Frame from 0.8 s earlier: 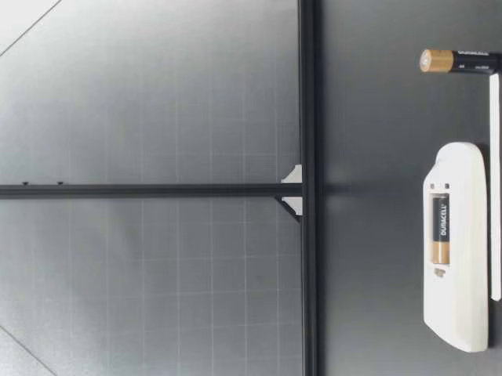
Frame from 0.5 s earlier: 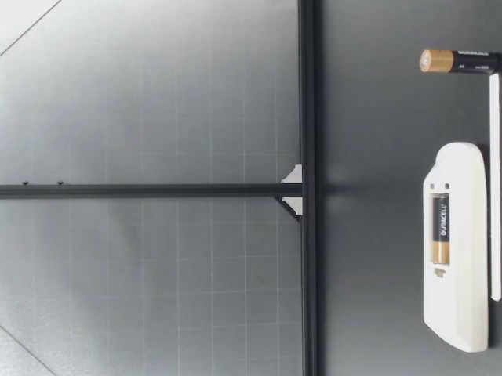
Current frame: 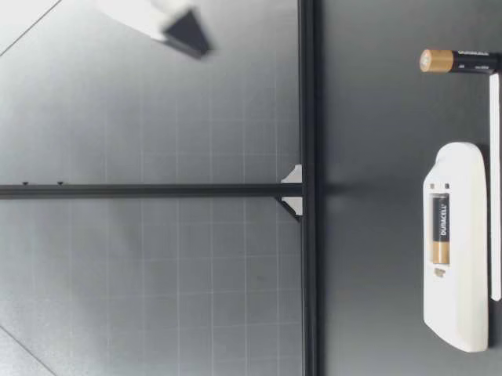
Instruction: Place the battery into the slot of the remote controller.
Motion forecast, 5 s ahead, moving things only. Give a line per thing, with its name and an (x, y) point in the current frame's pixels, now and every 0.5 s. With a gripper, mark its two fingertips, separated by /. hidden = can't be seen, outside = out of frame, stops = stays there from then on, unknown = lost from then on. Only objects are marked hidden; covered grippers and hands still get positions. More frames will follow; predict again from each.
black and copper AA battery: (460, 62) (460, 62) (460, 62) (455, 66) (427, 85) (399, 104) (355, 184) (388, 212) (410, 218) (424, 223) (436, 226)
robot's left gripper: outside outside outside outside outside outside (237, 362)/(237, 362) (373, 323)/(373, 323) (416, 320)/(416, 320) stops
robot's right gripper: (173, 37)/(173, 37) (311, 61)/(306, 65) (386, 57)/(353, 76) (435, 56)/(395, 75) (453, 56)/(418, 72) (432, 65)/(416, 72) (330, 169)/(321, 170) (382, 194)/(370, 193) (396, 200)/(384, 199) (423, 202)/(408, 201) (431, 207)/(416, 206)

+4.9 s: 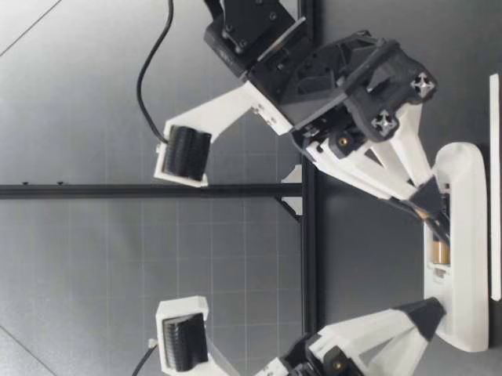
black and copper AA battery: (435, 226) (439, 224) (443, 222) (443, 222) (444, 223) (445, 225) (446, 227) stops
robot's left gripper: (418, 318)/(418, 318) (418, 319)/(418, 319) (418, 320)/(418, 320) (418, 319)/(418, 319) (420, 318)/(420, 318) (421, 318)/(421, 318) (422, 319)/(422, 319) (417, 316)/(417, 316) (389, 233)/(389, 233) (426, 211)/(426, 211) (316, 226)/(316, 226)
robot's right gripper: (429, 208)/(414, 207) (442, 216)/(408, 212) (375, 208)/(363, 194) (367, 164)/(381, 151) (399, 168)/(402, 165) (407, 179)/(410, 176) (423, 195)/(426, 192) (415, 190)/(417, 187) (348, 143)/(350, 141) (356, 135)/(357, 133) (301, 150)/(301, 149)

